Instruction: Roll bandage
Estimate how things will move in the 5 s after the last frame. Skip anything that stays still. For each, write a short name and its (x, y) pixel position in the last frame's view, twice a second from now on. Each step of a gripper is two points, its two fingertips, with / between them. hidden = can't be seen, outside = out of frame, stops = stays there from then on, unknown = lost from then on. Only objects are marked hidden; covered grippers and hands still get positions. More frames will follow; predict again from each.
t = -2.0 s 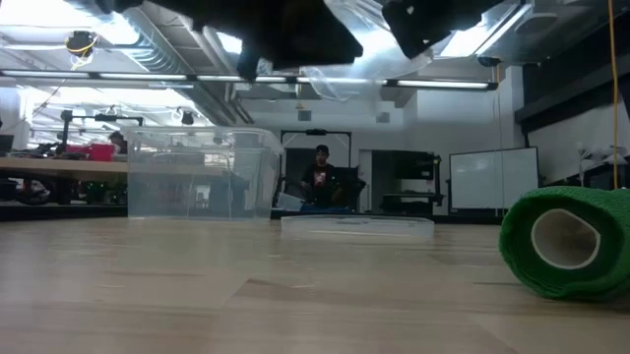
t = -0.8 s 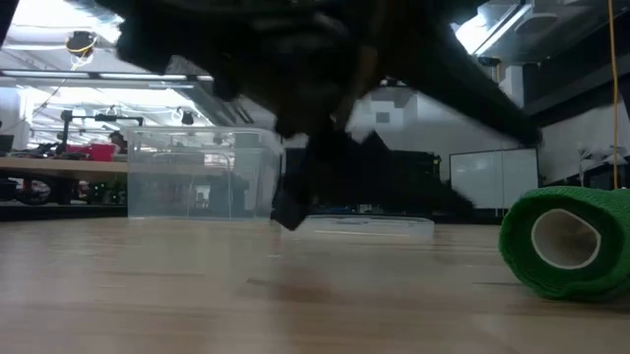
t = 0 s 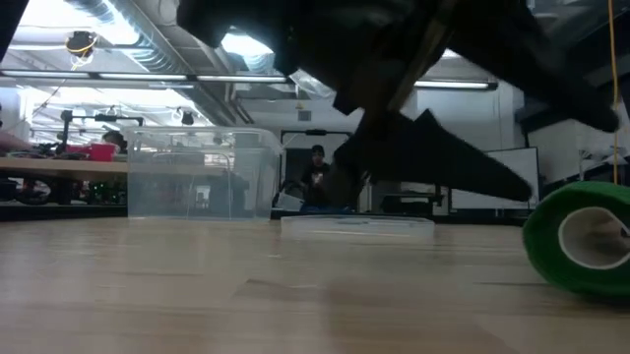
green bandage roll: (600, 240) hidden hidden (628, 241) hidden hidden hidden (583, 228) (538, 229) (508, 229) (518, 229)
robot's left gripper: (528, 196)/(612, 134) outside outside (447, 267)/(485, 254) (563, 154)/(602, 126) outside outside outside (382, 182)/(382, 182) (503, 92)/(508, 90) (482, 161)/(532, 143)
robot's right gripper: (391, 21)/(392, 21) (389, 21)/(390, 21) (394, 22)/(395, 22) outside outside outside outside outside outside outside outside

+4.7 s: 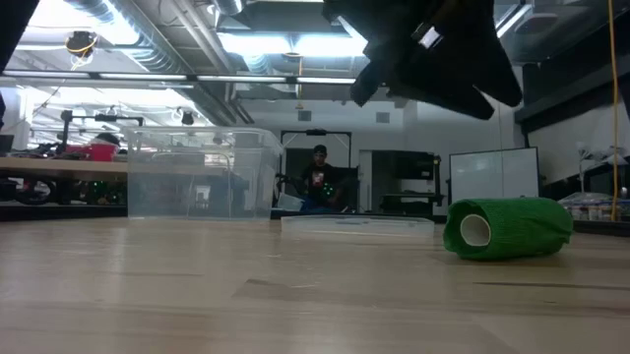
green bandage roll: (508, 229) (525, 229) (542, 230) (559, 230) (534, 124) (465, 41) hidden (404, 0) (391, 2) (383, 5) (378, 8)
robot's left gripper: (491, 109)/(512, 99) (473, 175)/(524, 160) (475, 235)/(530, 223) (521, 273)/(584, 263) (533, 157)/(554, 144) (421, 34)/(434, 20) outside outside (382, 10)/(394, 2) (378, 21)/(390, 13) (381, 24)/(393, 16)
robot's right gripper: outside outside outside outside outside outside (444, 10)/(444, 10) (437, 25)/(438, 25) (437, 25)/(438, 25) (435, 21)/(435, 21) (428, 12)/(428, 12)

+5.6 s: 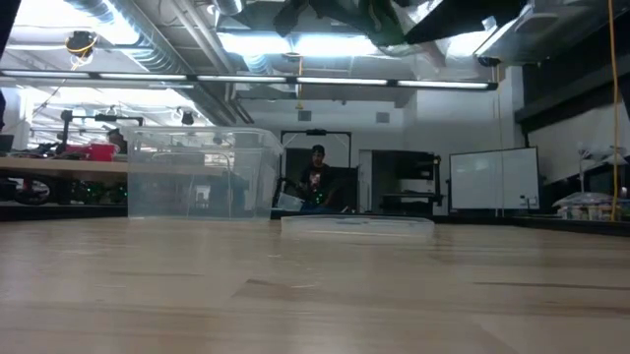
green bandage roll: (371, 12) (372, 12) (408, 20) hidden hidden hidden hidden hidden hidden hidden hidden
clear plastic bag: (413, 34) (406, 29) (428, 35) (428, 0) hidden hidden hidden hidden hidden hidden hidden
robot's left gripper: (380, 31)/(391, 22) (378, 35)/(393, 23) (390, 16)/outside outside outside outside outside outside outside outside outside
robot's right gripper: (411, 29)/(411, 29) (393, 15)/(393, 16) outside outside outside outside outside outside outside outside outside

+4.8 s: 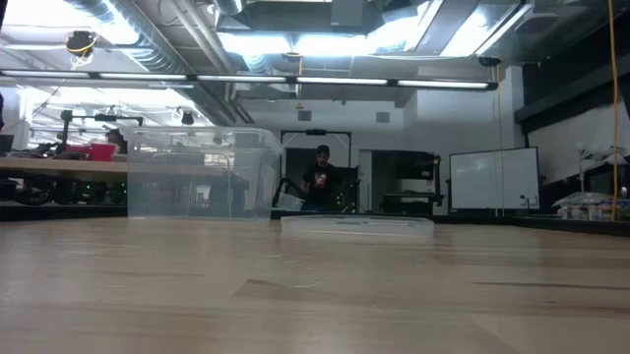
green bandage roll: hidden hidden hidden (429, 20) (439, 20) (439, 12) (451, 8) (404, 21) (367, 25) (330, 30) (331, 39)
clear plastic bag: hidden hidden hidden (431, 14) (441, 18) (438, 17) (451, 15) (409, 17) (377, 22) (345, 27) (343, 33)

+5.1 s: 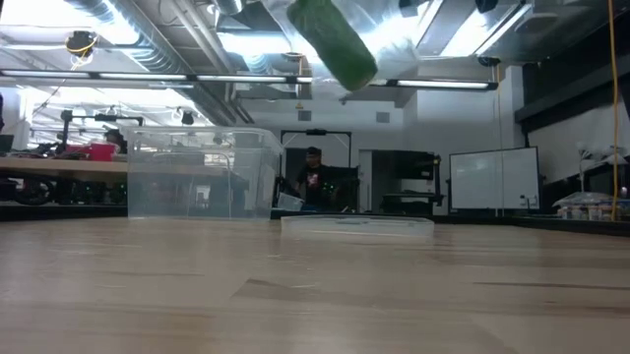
green bandage roll: (333, 41) (328, 35) (347, 22) (352, 21) (356, 19) (360, 19) (360, 21) (361, 23) (363, 28) (380, 34) (374, 44)
clear plastic bag: (345, 34) (343, 31) (360, 23) (363, 22) (365, 20) (366, 19) (366, 22) (366, 24) (367, 27) (380, 29) (379, 33)

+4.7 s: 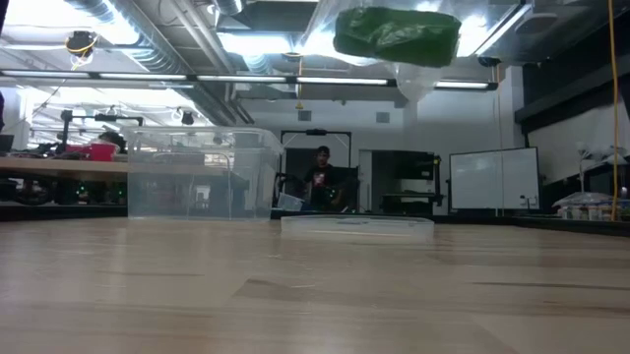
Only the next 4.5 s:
green bandage roll: (397, 36) (359, 49) (363, 48) (365, 44) (365, 44) (381, 45) (407, 44) (416, 37) (408, 32) (407, 33)
clear plastic bag: (392, 29) (370, 36) (370, 36) (372, 34) (372, 34) (383, 35) (400, 34) (408, 29) (401, 26) (400, 28)

